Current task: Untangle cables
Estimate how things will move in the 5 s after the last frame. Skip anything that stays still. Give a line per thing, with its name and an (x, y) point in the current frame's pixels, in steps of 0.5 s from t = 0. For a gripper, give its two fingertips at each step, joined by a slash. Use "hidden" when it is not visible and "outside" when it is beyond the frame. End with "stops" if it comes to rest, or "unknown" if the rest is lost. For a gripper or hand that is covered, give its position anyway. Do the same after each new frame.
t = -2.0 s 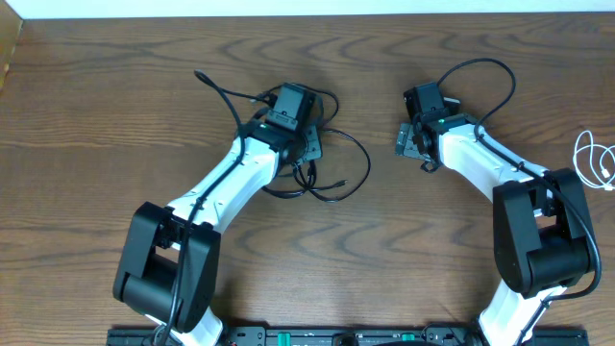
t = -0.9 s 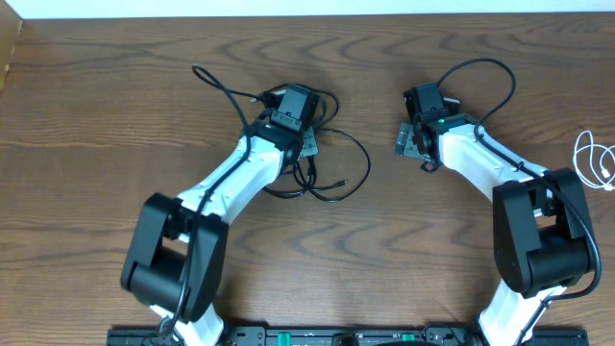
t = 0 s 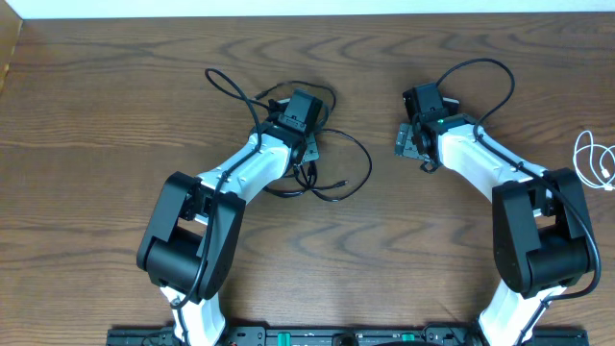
robot's left gripper: (290, 149)/(298, 147) (292, 148)/(296, 147) (286, 139)/(301, 136) (288, 140)/(302, 138) (313, 147)/(321, 146) (318, 155)/(327, 155) (315, 154)/(324, 154) (303, 153)/(314, 153) (293, 149)/(302, 149) (304, 158)/(320, 159) (296, 152)/(312, 152)

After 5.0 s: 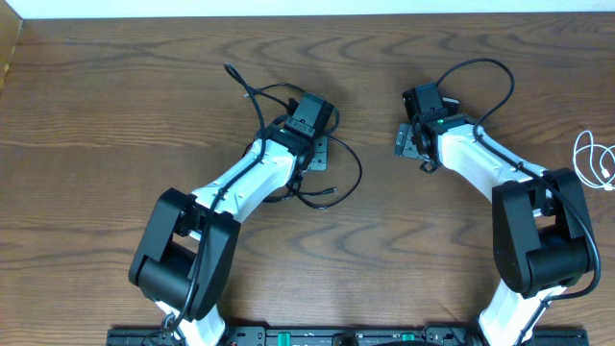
black USB cable: (279, 164) (279, 164) (277, 164) (277, 164) (277, 164) (276, 164) (275, 160) (274, 154) stops
robot's left gripper: (296, 152)/(312, 152) (293, 152)/(301, 152) (288, 152)/(295, 152) (295, 150)/(297, 150) (292, 154)/(298, 152) (290, 159)/(298, 157) (294, 157)/(296, 157) (292, 144)/(294, 144) (278, 140)/(284, 139) (277, 143)/(282, 142) (251, 151)/(255, 148)

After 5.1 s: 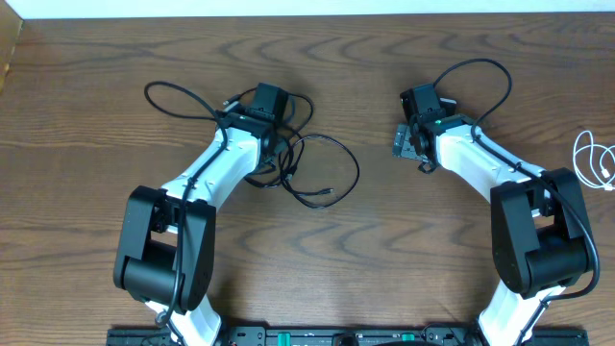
black USB cable: (273, 152) (273, 152) (273, 152) (273, 152) (273, 152) (273, 152) (273, 152) (274, 152) (293, 150) stops
robot's left gripper: (256, 156)/(261, 152) (289, 150)/(298, 140) (291, 156)/(299, 146) (280, 167)/(283, 160) (271, 180)/(275, 167) (271, 184)/(275, 171) (270, 187)/(274, 172) (271, 188)/(274, 174) (272, 182)/(273, 181) (266, 166)/(267, 165) (250, 144)/(251, 142)

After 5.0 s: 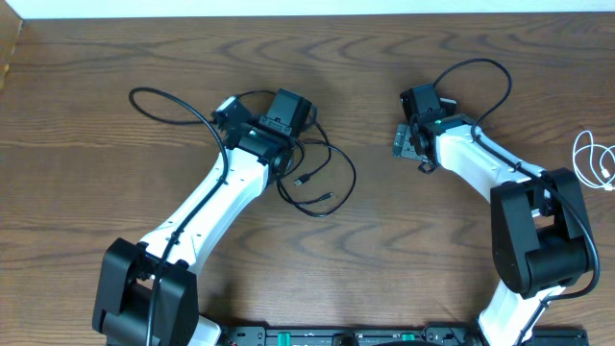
black USB cable: (297, 149) (301, 143) (304, 142) (309, 143) (315, 146) stops
robot's left gripper: (250, 144)/(251, 142) (257, 131)/(259, 131) (268, 126)/(270, 125) (286, 126)/(287, 127) (296, 130)/(297, 131) (297, 136)/(298, 136) (288, 135)/(296, 134) (263, 149)/(277, 142) (274, 151)/(283, 146) (278, 155)/(287, 149) (287, 153)/(289, 152)

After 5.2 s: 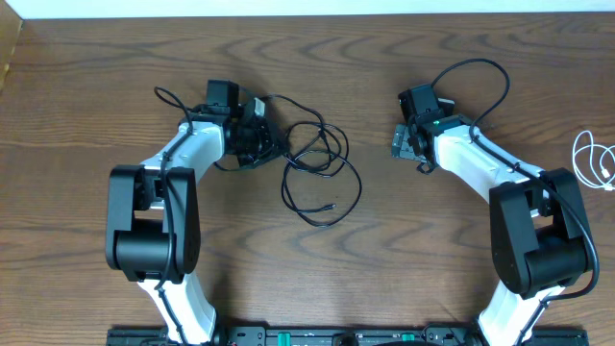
black USB cable: (316, 150) (313, 148) (304, 144) (298, 142) (302, 144) (311, 144) (319, 145) (311, 132) (303, 120) (293, 119) (282, 117)
robot's left gripper: (286, 149)/(287, 148) (285, 136)/(286, 136) (265, 124)/(265, 124) (264, 113)/(264, 112) (264, 113)/(264, 111) (290, 123)/(290, 122) (300, 100)/(300, 98) (282, 70)/(281, 69) (276, 90)/(276, 90) (266, 94)/(266, 93) (241, 83)/(242, 82)

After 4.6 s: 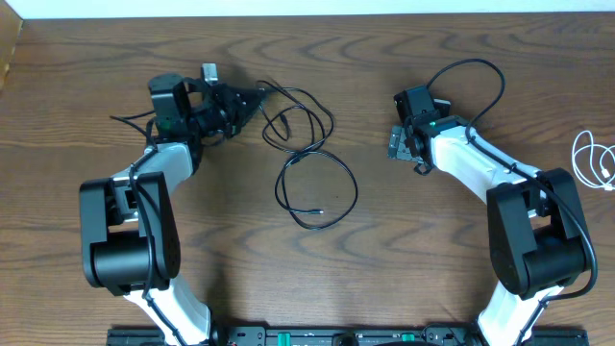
black USB cable: (291, 121) (280, 116) (277, 121) (273, 123) (263, 114) (258, 103) (240, 107) (220, 115) (208, 129) (209, 152) (213, 161)
robot's left gripper: (260, 93)/(261, 92) (243, 81)/(243, 80) (250, 95)/(250, 94) (253, 101)/(254, 100) (237, 66)/(238, 65) (228, 61)/(229, 61) (221, 65)/(221, 65) (180, 75)/(181, 76) (173, 86)/(175, 87) (196, 113)/(197, 112) (211, 125)/(212, 124)

